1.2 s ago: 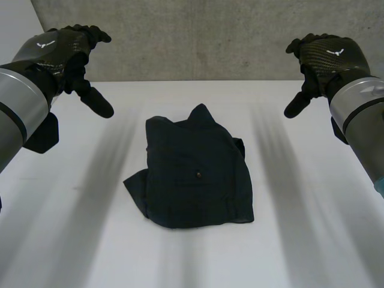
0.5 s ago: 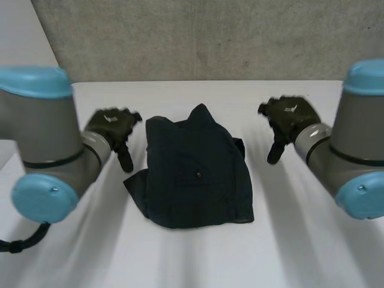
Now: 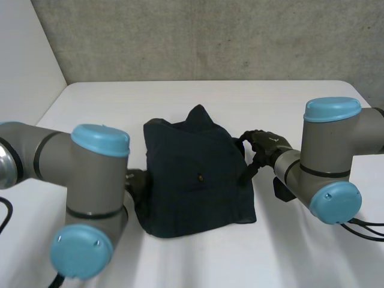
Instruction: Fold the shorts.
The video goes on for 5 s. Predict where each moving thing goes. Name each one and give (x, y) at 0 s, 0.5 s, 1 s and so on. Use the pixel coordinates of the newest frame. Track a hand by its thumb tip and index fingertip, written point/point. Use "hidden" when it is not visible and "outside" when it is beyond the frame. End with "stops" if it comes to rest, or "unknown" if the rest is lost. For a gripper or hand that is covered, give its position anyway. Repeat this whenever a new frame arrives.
dark green shorts: (194, 177) (209, 185) (210, 193) (209, 188) (207, 179) (204, 170) (199, 55) (184, 118) (186, 157) (191, 133) (193, 45)
left robot hand: (146, 220)/(153, 183) (214, 273)/(217, 210) (171, 172)/(184, 116) (158, 131)/(171, 88) (158, 115)/(168, 81) (158, 98)/(164, 75) outside (132, 185)/(141, 162) (120, 193)/(129, 169) (111, 199)/(121, 174) outside
right robot hand: (241, 182)/(239, 142) (240, 181)/(234, 150) (237, 170)/(223, 147) (244, 160)/(231, 139) (254, 150)/(245, 131) (264, 140)/(259, 122) outside (244, 173)/(233, 157) (255, 185)/(243, 170) (264, 194)/(250, 179) outside

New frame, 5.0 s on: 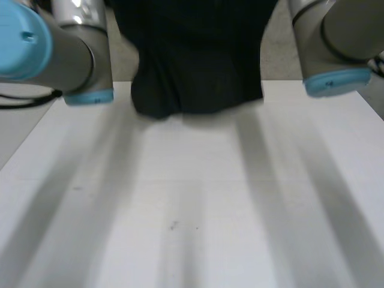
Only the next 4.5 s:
dark green shorts: (193, 45) (189, 109) (189, 136) (194, 130) (196, 140) (214, 190) (215, 130) (223, 42) (216, 103) (209, 164)
left robot hand: outside (146, 123)/(149, 104) (149, 176)/(158, 154) (152, 148)/(163, 122) (142, 168)/(146, 147) (131, 217)/(139, 199) (138, 97)/(142, 79) (118, 34)/(122, 14) (127, 86)/(137, 56) (135, 138)/(151, 97)
right robot hand: outside (242, 126)/(236, 109) (250, 194)/(239, 164) (234, 191)/(235, 152) (263, 168)/(258, 152) (292, 223)/(280, 209) (285, 110)/(279, 96) (298, 35)/(291, 20) (286, 125)/(277, 109) (275, 215)/(262, 198)

